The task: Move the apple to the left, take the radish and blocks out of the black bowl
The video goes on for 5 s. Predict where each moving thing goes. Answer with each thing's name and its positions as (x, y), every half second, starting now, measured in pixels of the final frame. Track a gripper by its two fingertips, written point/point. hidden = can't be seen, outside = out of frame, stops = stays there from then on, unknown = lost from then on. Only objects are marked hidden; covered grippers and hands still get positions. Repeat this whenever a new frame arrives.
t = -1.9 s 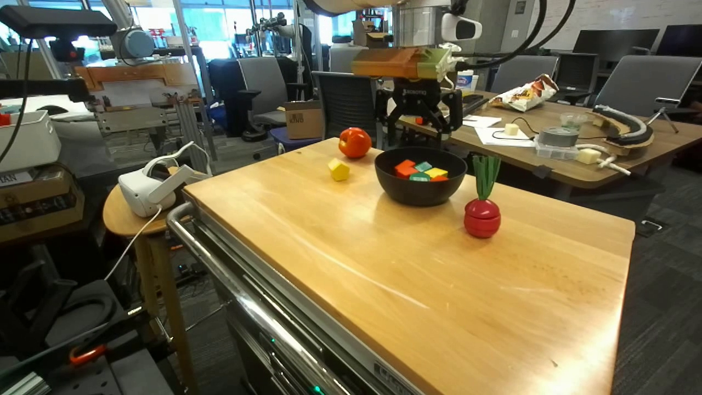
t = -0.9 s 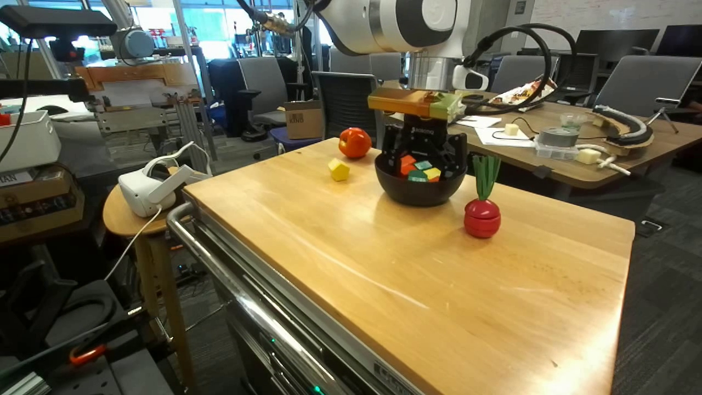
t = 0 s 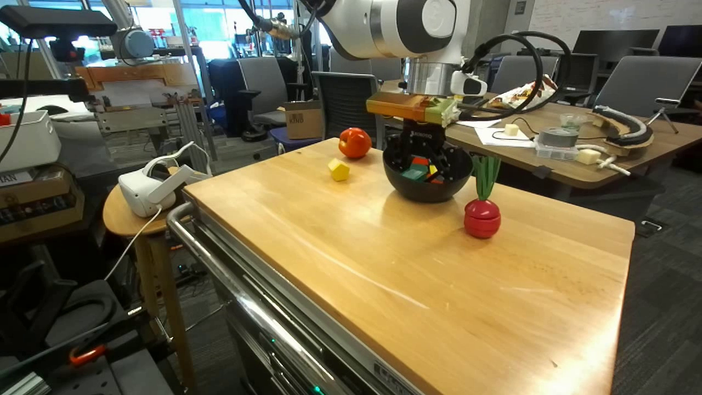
green cube: (415, 174) (413, 165) (410, 137) (369, 138) (321, 160) (315, 182) (320, 190) stops
yellow rectangular block: (432, 171) (437, 171) (446, 175) stops
gripper: (426, 197)/(406, 192) (430, 192)/(410, 186) (438, 159)/(417, 155) (388, 141)/(369, 138) (330, 181)/(315, 173) (328, 193)/(314, 184) (338, 194)/(314, 180) (380, 161)/(348, 148) (407, 137)/(371, 125) (415, 134)/(379, 123) (440, 135)/(402, 128)

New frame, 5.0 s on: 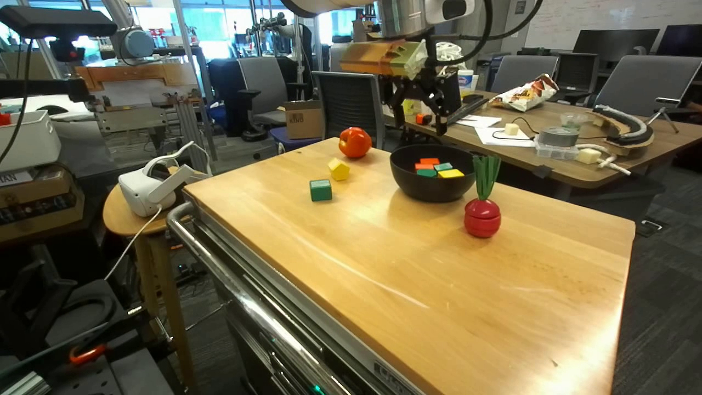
yellow rectangular block: (450, 177) (449, 177) (448, 178) (445, 177) (441, 176) (444, 176) (444, 178) (444, 179) (443, 178) (438, 174) (432, 156)
dark green block: (427, 176) (424, 176) (421, 176) (419, 176) (418, 176) (417, 177) (417, 177) (417, 177) (416, 176) stops
gripper: (440, 135)/(402, 128) (460, 158)/(421, 149) (460, 182)/(422, 172) (459, 186)/(425, 177) (447, 198)/(434, 194) (446, 202)/(442, 200) (468, 172)/(440, 162) (460, 169)/(426, 153) (458, 189)/(426, 172) (452, 186)/(435, 177) (451, 186)/(436, 177)

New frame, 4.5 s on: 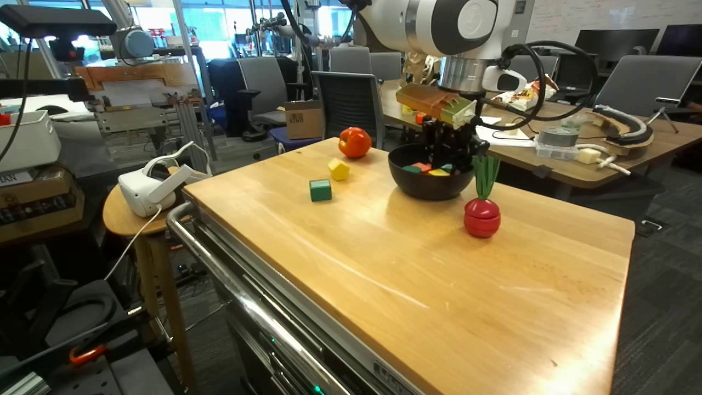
yellow rectangular block: (439, 176) (433, 158) (427, 140) (412, 134) (357, 177) (322, 205) stops
gripper: (452, 186)/(435, 177) (451, 186)/(436, 177) (455, 160)/(438, 152) (423, 134)/(406, 127) (348, 193)/(337, 183) (341, 211)/(324, 194) (411, 136)/(376, 123) (431, 111)/(391, 101) (418, 108)/(382, 100) (434, 143)/(398, 132) (439, 168)/(405, 156)

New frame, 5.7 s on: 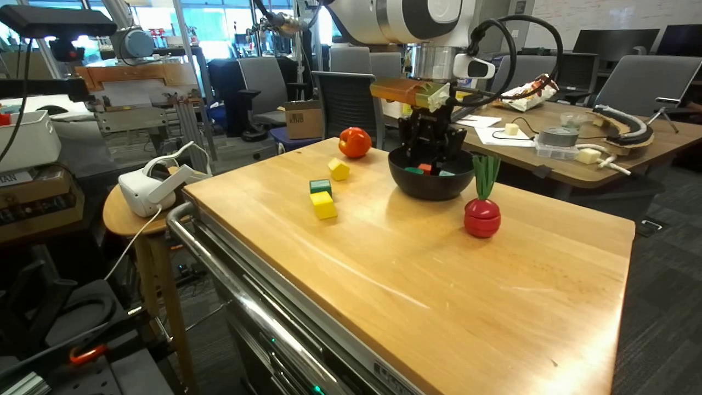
red-orange cube: (428, 170) (440, 169) (444, 169) (441, 169) (437, 170) (435, 170) (437, 161) (453, 130) (455, 119) (389, 184) (347, 228)
teal green block: (446, 176) (457, 173) (462, 171) hidden hidden (455, 174) (456, 173) (451, 173) stops
gripper: (434, 180)/(414, 172) (428, 174)/(425, 173) (434, 172)/(431, 171) (451, 163)/(428, 154) (447, 182)/(418, 168) (442, 188)/(426, 179) (443, 185)/(429, 177) (474, 131)/(454, 128) (473, 129)/(448, 127) (407, 203)/(384, 191) (351, 257)/(337, 238)

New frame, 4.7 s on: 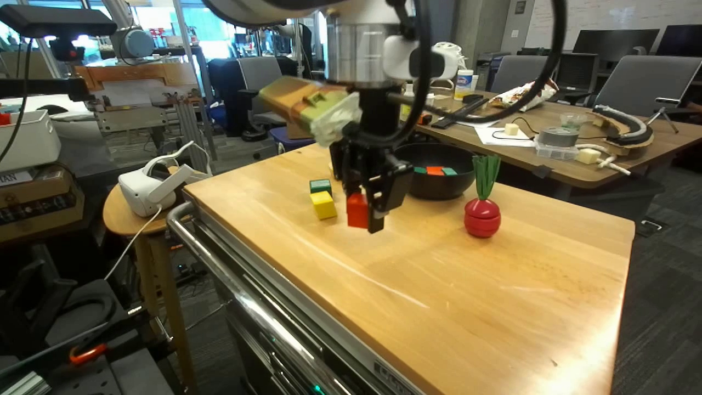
red-orange cube: (360, 211) (341, 236) stops
orange rectangular block: (434, 172) (434, 172) (434, 172) (434, 172) (434, 172) (434, 172) (434, 172) (434, 172) (435, 173) (434, 168) (432, 158)
gripper: (375, 231)/(355, 216) (350, 258)/(336, 238) (386, 215)/(355, 186) (433, 87)/(389, 83) (447, 77)/(405, 76) (426, 106)/(390, 95) (442, 147)/(410, 134) (452, 175)/(426, 161) (462, 187)/(438, 173) (456, 188)/(438, 176) (452, 170)/(435, 158)

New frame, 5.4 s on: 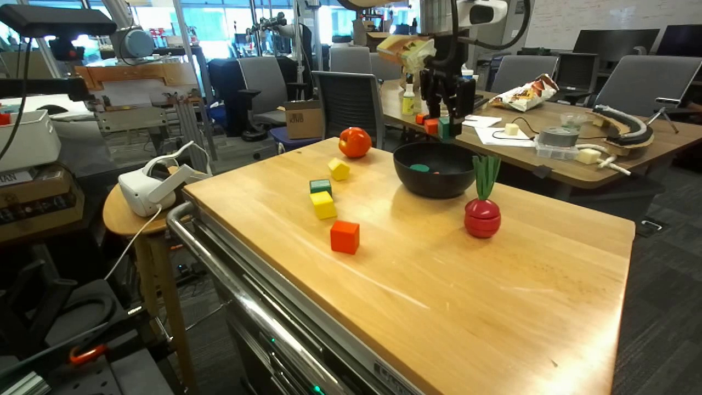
orange rectangular block: (432, 126) (422, 151) (406, 194) (406, 207) (398, 216) (394, 221) stops
teal green block: (445, 128) (437, 154) (421, 202) (420, 217) (412, 224) (407, 228) stops
gripper: (455, 137)/(436, 126) (453, 155)/(430, 144) (423, 236)/(402, 212) (428, 223)/(409, 198) (415, 236)/(397, 212) (451, 188)/(418, 164) (454, 63)/(412, 59) (444, 123)/(409, 117) (450, 143)/(415, 136) (439, 183)/(407, 170) (435, 197)/(410, 186)

